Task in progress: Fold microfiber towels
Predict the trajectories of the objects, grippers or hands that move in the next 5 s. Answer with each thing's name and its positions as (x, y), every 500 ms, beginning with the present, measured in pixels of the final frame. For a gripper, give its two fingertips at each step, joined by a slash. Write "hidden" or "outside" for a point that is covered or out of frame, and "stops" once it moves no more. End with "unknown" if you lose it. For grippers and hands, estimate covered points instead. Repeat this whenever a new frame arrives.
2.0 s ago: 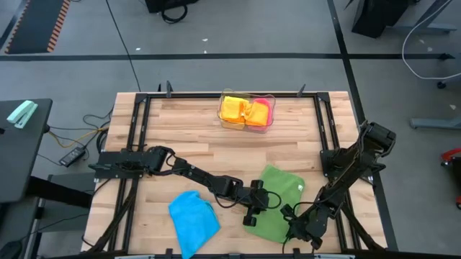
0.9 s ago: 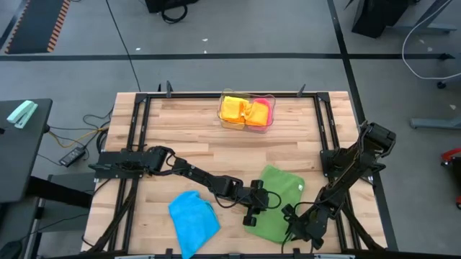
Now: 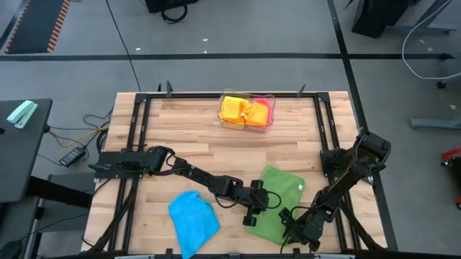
green microfiber towel: (274, 204) (274, 205) (275, 206) (275, 206) (274, 204) (271, 198) (269, 191) stops
robot's left gripper: (266, 207)/(266, 210) (266, 207)/(266, 210) (267, 207)/(266, 210) (275, 189)/(275, 194) (267, 171)/(268, 173) (258, 161)/(258, 162) (258, 162)/(259, 163) (255, 156)/(256, 162) (257, 168)/(258, 175) (251, 168)/(251, 174) (249, 168)/(248, 172)
robot's right gripper: (288, 243)/(282, 237) (291, 247)/(285, 241) (289, 203)/(288, 196) (291, 193)/(291, 186) (292, 194)/(291, 187) (291, 193)/(291, 186) (290, 194)/(290, 187) (290, 195)/(289, 188) (286, 192)/(286, 185) (287, 171)/(287, 165) (293, 164)/(294, 157)

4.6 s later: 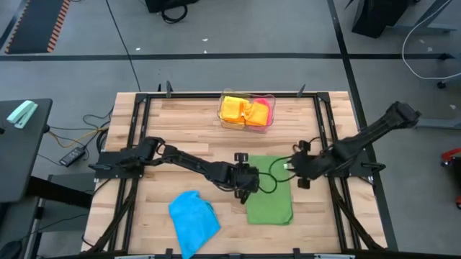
robot's left gripper: (250, 169)/(250, 175) (244, 167)/(244, 171) (245, 161)/(246, 164) (249, 158)/(250, 162) (248, 161)/(248, 165) (248, 161)/(248, 165) (248, 163)/(248, 167) (247, 151)/(250, 157) (249, 153)/(252, 160) stops

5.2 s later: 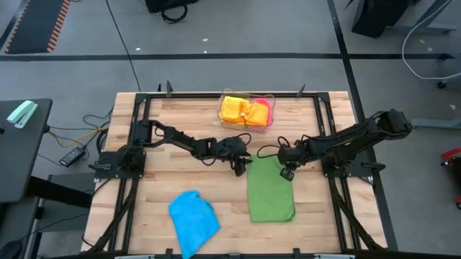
green microfiber towel: (270, 189) (270, 189) (270, 189) (270, 188) (270, 188) (270, 188) (269, 189) (268, 192) (269, 195) (269, 197) (269, 199)
robot's left gripper: (250, 156)/(252, 162) (250, 155)/(252, 161) (245, 153)/(249, 160) (245, 152)/(249, 160) (249, 154)/(252, 161) (250, 155)/(252, 161) (252, 158)/(252, 158) (253, 166)/(253, 166) (252, 174)/(252, 175) (253, 177)/(253, 178) (252, 185)/(252, 186)
robot's right gripper: (286, 164)/(286, 163) (284, 166)/(284, 165) (284, 166)/(284, 165) (284, 166)/(284, 165) (284, 166)/(284, 165) (283, 166)/(284, 166) (283, 170)/(283, 169) (283, 174)/(283, 173) (289, 171)/(289, 170) (289, 179)/(289, 179) (289, 191)/(289, 190)

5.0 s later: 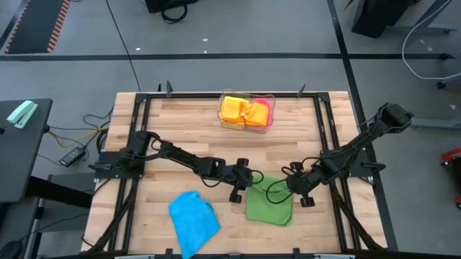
robot's right gripper: (289, 191)/(289, 190) (289, 202)/(287, 194) (289, 204)/(287, 193) (285, 197)/(282, 186) (284, 192)/(283, 181) (287, 186)/(288, 175) (277, 193)/(276, 182) (279, 193)/(278, 181) (283, 188)/(284, 179) (279, 194)/(279, 183) (281, 200)/(280, 190)

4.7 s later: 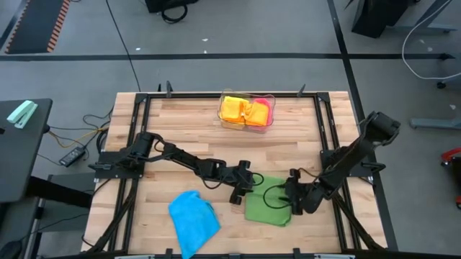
robot's left gripper: (255, 183)/(253, 191) (254, 183)/(252, 191) (254, 183)/(252, 191) (254, 183)/(252, 191) (254, 184)/(252, 192) (252, 184)/(251, 192) (259, 169)/(260, 180) (257, 170)/(258, 181) (257, 175)/(256, 186) (255, 187)/(251, 197) (255, 189)/(252, 198)
robot's right gripper: (280, 198)/(279, 187) (280, 204)/(279, 193) (280, 210)/(278, 199) (282, 209)/(280, 198) (288, 211)/(286, 200) (286, 208)/(284, 196) (286, 202)/(285, 190) stops

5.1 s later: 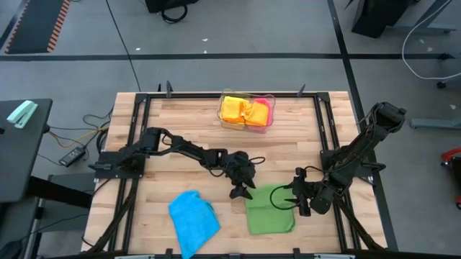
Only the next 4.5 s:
green microfiber towel: (269, 209) (270, 210) (270, 210) (270, 210) (270, 210) (270, 210) (270, 210) (269, 210) (268, 210) (261, 205)
robot's left gripper: (254, 190)/(251, 199) (254, 187)/(251, 197) (250, 186)/(248, 197) (249, 187)/(247, 198) (249, 188)/(247, 199) (248, 189)/(247, 199) (248, 191)/(247, 197) (247, 193)/(247, 195) (247, 193)/(247, 194) (240, 191)/(240, 192)
robot's right gripper: (285, 199)/(284, 188) (283, 202)/(282, 191) (281, 204)/(279, 193) (280, 202)/(279, 191) (280, 202)/(278, 190) (279, 209)/(277, 197) (277, 204)/(276, 193) (277, 204)/(276, 192) (272, 211)/(270, 199) (267, 213)/(265, 202)

